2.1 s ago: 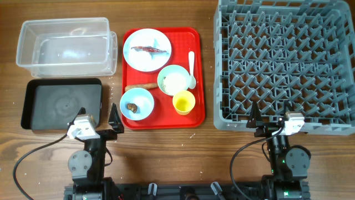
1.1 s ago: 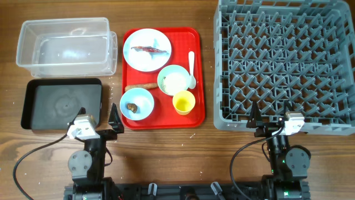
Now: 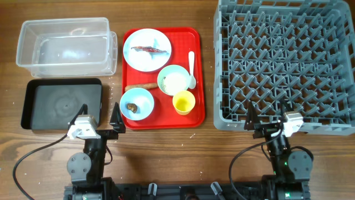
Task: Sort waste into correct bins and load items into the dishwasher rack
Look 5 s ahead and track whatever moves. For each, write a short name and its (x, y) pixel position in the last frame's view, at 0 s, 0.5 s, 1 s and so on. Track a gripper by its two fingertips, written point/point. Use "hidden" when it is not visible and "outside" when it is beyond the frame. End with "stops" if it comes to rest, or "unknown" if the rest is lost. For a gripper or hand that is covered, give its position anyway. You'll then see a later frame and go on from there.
red candy wrapper: (149, 49) (149, 49) (149, 49) (149, 49) hidden (135, 32) (120, 35) (102, 39) (89, 42) stops
crumpled white napkin: (151, 47) (151, 47) (151, 47) (151, 47) (151, 47) (151, 47) (125, 50) (95, 55) (73, 58) stops
crumpled white napkin: (141, 57) (141, 57) (141, 57) (141, 57) hidden (141, 57) (141, 57) (141, 57) (141, 57) (123, 53) (86, 44)
robot's left gripper: (86, 104)/(115, 103) (76, 84)/(109, 83) (128, 29)/(157, 29) (134, 48)/(158, 38) (142, 55)/(151, 51) (138, 29)/(138, 29) (73, 40)/(92, 23) (117, 24)/(143, 23) (139, 48)/(150, 49) (144, 36)/(144, 36) (78, 34)/(102, 25)
robot's right gripper: (250, 102)/(279, 99) (261, 100)/(297, 93) (250, 81)/(282, 74) (243, 86)/(272, 81) (238, 85)/(264, 83) (238, 84)/(264, 82) stops

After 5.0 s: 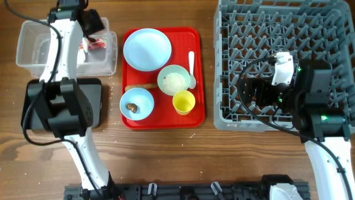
crumpled white napkin: (86, 44) hidden hidden (98, 54) stops
light blue bowl: (137, 104) (137, 104) (137, 104) (136, 102) (129, 94) (113, 82) (91, 84) (75, 86) (71, 83) (67, 80) (65, 77)
brown food scrap: (132, 107) (132, 107) (132, 107) (132, 105) (131, 102) hidden hidden (78, 90) hidden hidden hidden
robot's left gripper: (79, 32)/(99, 24) (101, 56)/(131, 50) (138, 93)/(159, 94) (151, 104)/(154, 105) (152, 88)/(152, 88) (131, 71)/(131, 71) (113, 72)/(113, 72) (72, 72)/(72, 72) (66, 68)/(65, 68) (59, 67)/(59, 67) (56, 60)/(56, 60)

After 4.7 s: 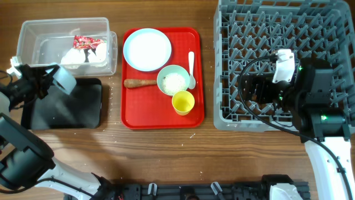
light blue bowl: (64, 80) (66, 74) (62, 78) (108, 91) (138, 99) (141, 99) stops
yellow cup: (184, 103) (184, 103) (184, 103) (184, 103) (184, 103) (184, 103) (184, 103) (184, 103) (184, 103) (184, 103) (176, 103)
robot's left gripper: (59, 66)/(59, 66) (56, 64)/(56, 63) (53, 66)/(53, 66) (138, 82)/(138, 82) (150, 100)/(154, 99) (152, 82)/(167, 83) (175, 80)/(189, 87) (171, 85)/(183, 88) (175, 99)/(184, 100) (187, 102)/(197, 104) (176, 101)/(185, 103)

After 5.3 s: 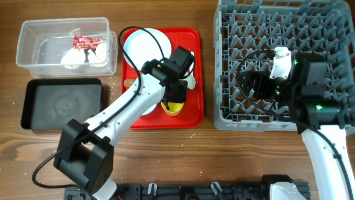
yellow cup: (172, 103) (171, 104) (174, 98) (182, 86) (190, 74) (194, 67) (201, 61) (220, 59) (234, 76) (247, 93) (248, 91)
robot's left gripper: (169, 95)/(179, 96) (156, 91)/(168, 90) (161, 98)/(166, 98) (173, 103)/(173, 103) (185, 70)/(185, 70) (185, 69)/(185, 69) (185, 70)/(186, 69) (170, 74)/(178, 71) (151, 76)/(164, 75) (150, 75)/(163, 75) (159, 76)/(175, 77)
robot's right gripper: (237, 76)/(262, 76) (236, 76)/(261, 76) (236, 76)/(260, 76) (230, 74)/(253, 73) (212, 70)/(224, 57) (197, 78)/(197, 64) (194, 75)/(195, 64) (221, 61)/(233, 63) (255, 83)/(273, 89) (242, 88)/(263, 93) (240, 70)/(267, 77)

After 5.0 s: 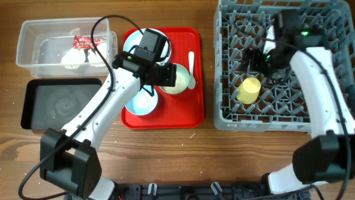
green bowl: (174, 80) (174, 80) hidden hidden (174, 81) (120, 86) (80, 92) (64, 90) (58, 81) (66, 80) (107, 73)
white rice: (174, 83) (174, 83) hidden hidden (174, 84) (120, 89) (77, 96) (61, 111) (55, 108) stops
robot's left gripper: (160, 76)/(176, 78) (177, 83)/(195, 92) (182, 84)/(193, 91) (185, 90)/(186, 91) (189, 86)/(189, 86) (140, 81)/(140, 81) (82, 78)/(82, 77) (57, 77)/(57, 77) (49, 68)/(49, 68) (49, 69)/(49, 69) (118, 63)/(118, 63)
robot's right gripper: (242, 67)/(269, 74) (250, 57)/(278, 65) stops

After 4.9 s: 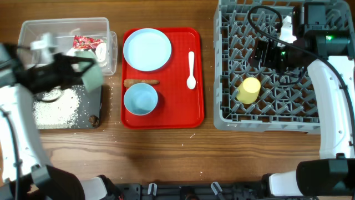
green bowl: (90, 71) (160, 80) (177, 93) stops
robot's left gripper: (94, 61)/(94, 61) (190, 87)/(190, 87) (188, 95)/(194, 98) (158, 85)/(173, 85) (148, 83)/(162, 80) (145, 83)/(159, 79) (145, 85)/(158, 81) (144, 87)/(157, 83) (143, 88)/(155, 84) (126, 78)/(138, 72) (127, 88)/(141, 79)
robot's right gripper: (249, 60)/(277, 67) (249, 60)/(277, 67) (249, 60)/(277, 67) (248, 57)/(276, 65) (248, 55)/(276, 63) (248, 55)/(276, 63) (248, 53)/(276, 61) (246, 51)/(273, 60) (242, 51)/(269, 59) (237, 50)/(265, 58) (237, 52)/(265, 60)

